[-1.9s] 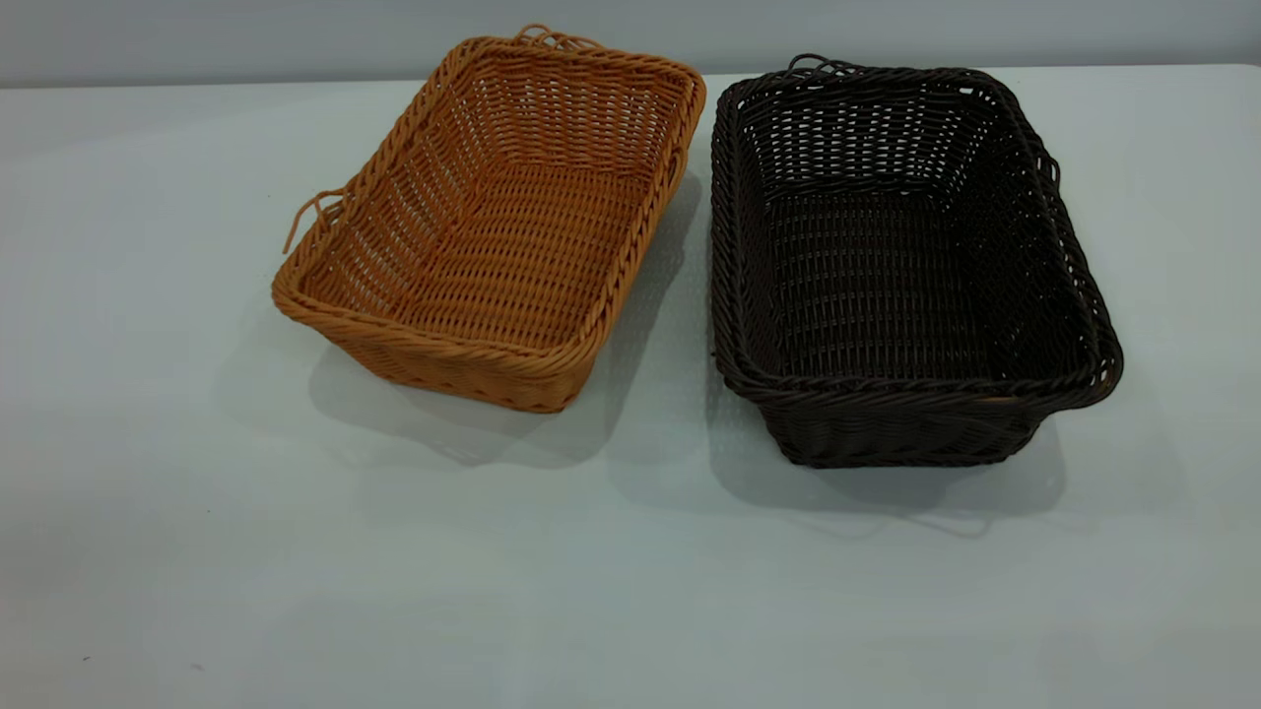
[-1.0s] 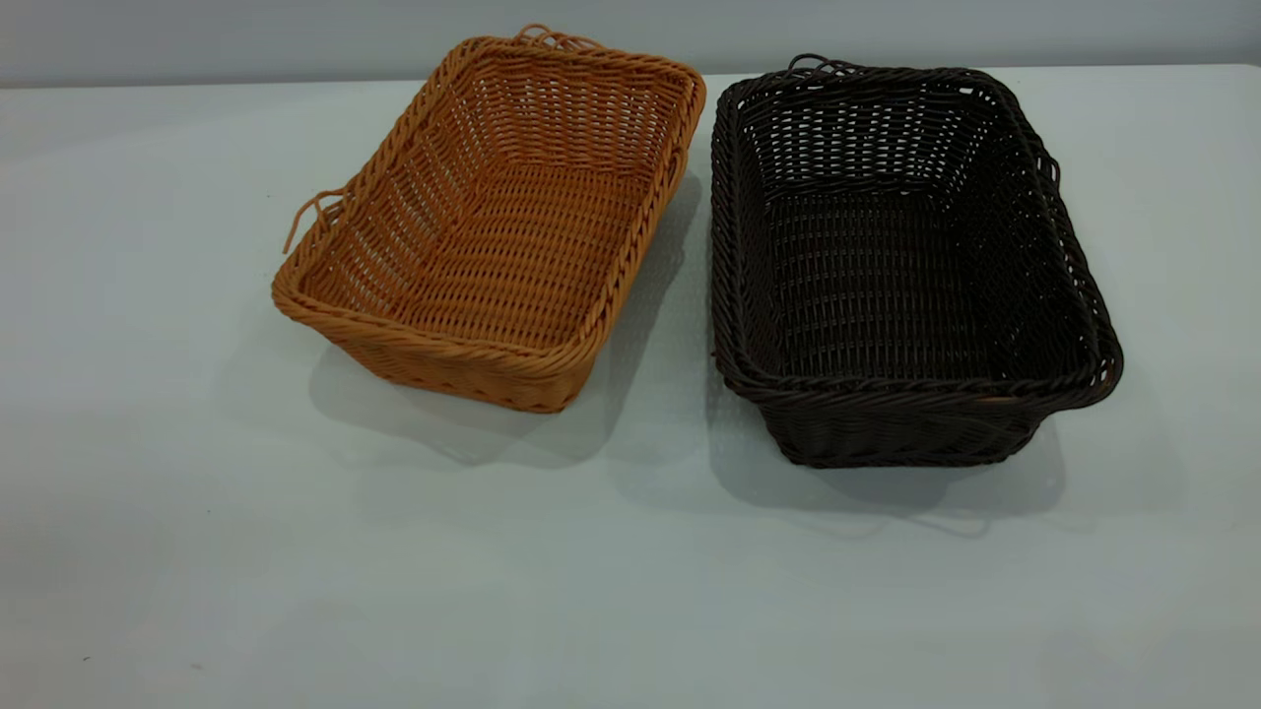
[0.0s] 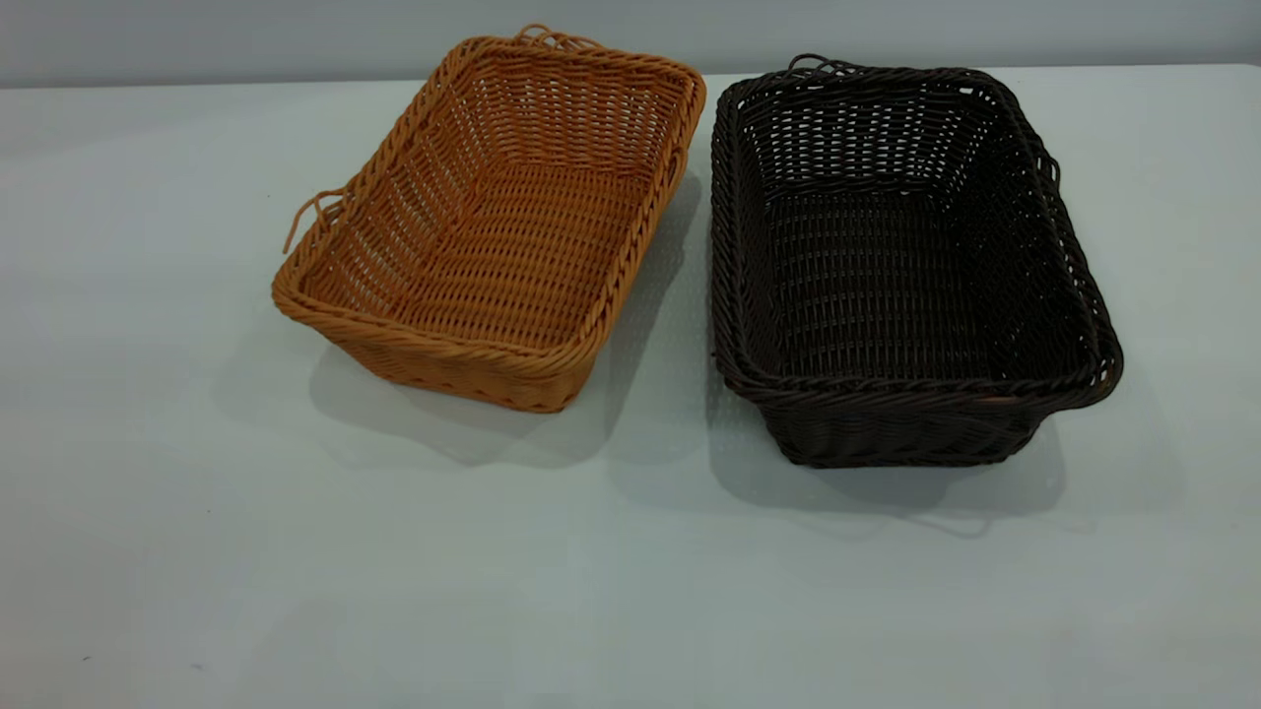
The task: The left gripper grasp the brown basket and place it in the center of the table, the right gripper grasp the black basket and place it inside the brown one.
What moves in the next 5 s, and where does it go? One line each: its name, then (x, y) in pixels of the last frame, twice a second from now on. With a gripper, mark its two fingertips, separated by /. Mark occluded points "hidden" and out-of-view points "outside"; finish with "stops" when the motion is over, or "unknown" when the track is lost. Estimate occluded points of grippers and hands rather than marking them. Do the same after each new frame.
brown wicker basket: (496, 226) (497, 226) (501, 226) (506, 225) (510, 225) (502, 181) (497, 159) (475, 144) (458, 232) (472, 301) (516, 354)
black wicker basket: (902, 266) (902, 266) (904, 266) (905, 266) (906, 266) (906, 266) (904, 253) (892, 210) (1016, 153) (1064, 132) (1041, 142)
robot's left gripper: outside outside (185, 20)/(267, 28) (345, 148)/(411, 159) (424, 208)/(445, 212) (417, 116)/(426, 118) (413, 101)/(422, 103) (391, 69)/(401, 72) (385, 151)/(393, 156) (514, 247)/(514, 254) (584, 275)/(581, 305)
robot's right gripper: outside outside outside outside (1112, 236)/(1219, 316) (846, 356)/(920, 451) (883, 362)/(950, 435) (971, 348)/(985, 363) (1194, 199)/(1203, 210) outside outside

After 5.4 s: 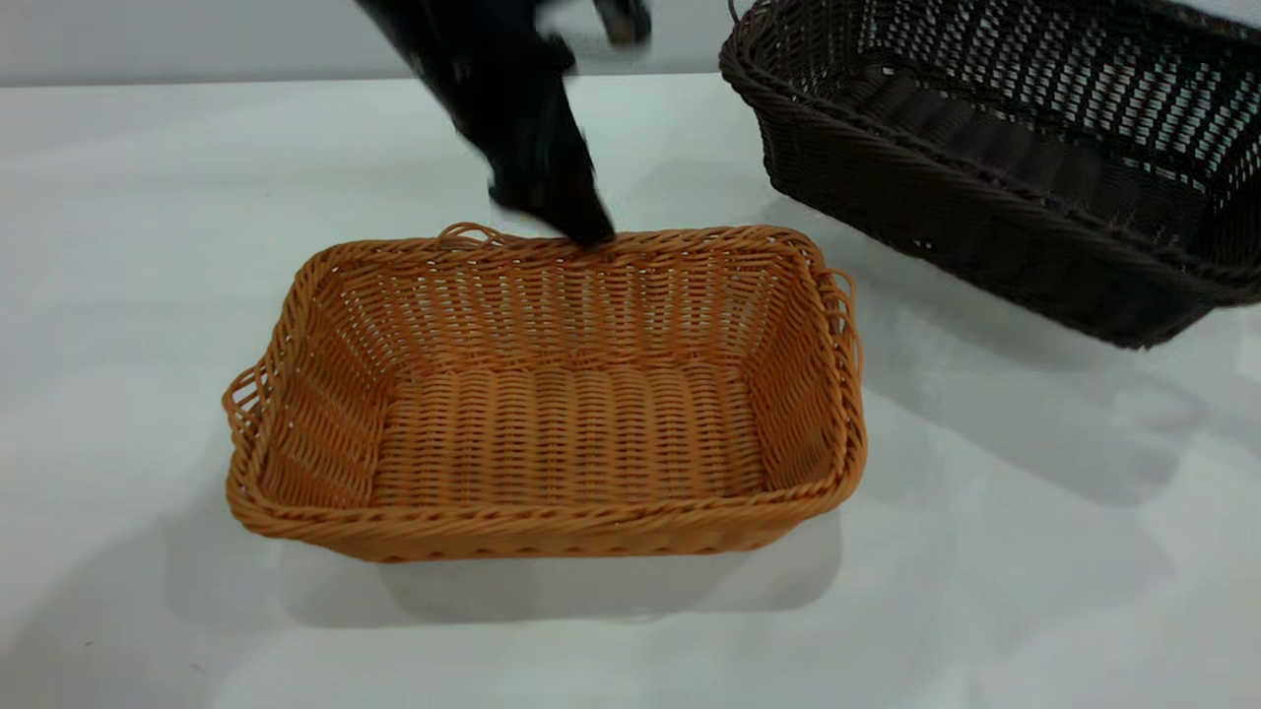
black wicker basket: (1025, 150) (767, 218) (569, 276) (562, 302) (556, 321) stops
robot's left gripper: (575, 180)/(591, 232) outside outside outside outside outside outside outside outside outside outside
robot's right gripper: outside (1083, 151)/(1092, 159) (832, 237)/(843, 244) (812, 301)/(823, 307) (793, 287)/(835, 309) (922, 22)/(1003, 61) outside outside outside outside outside

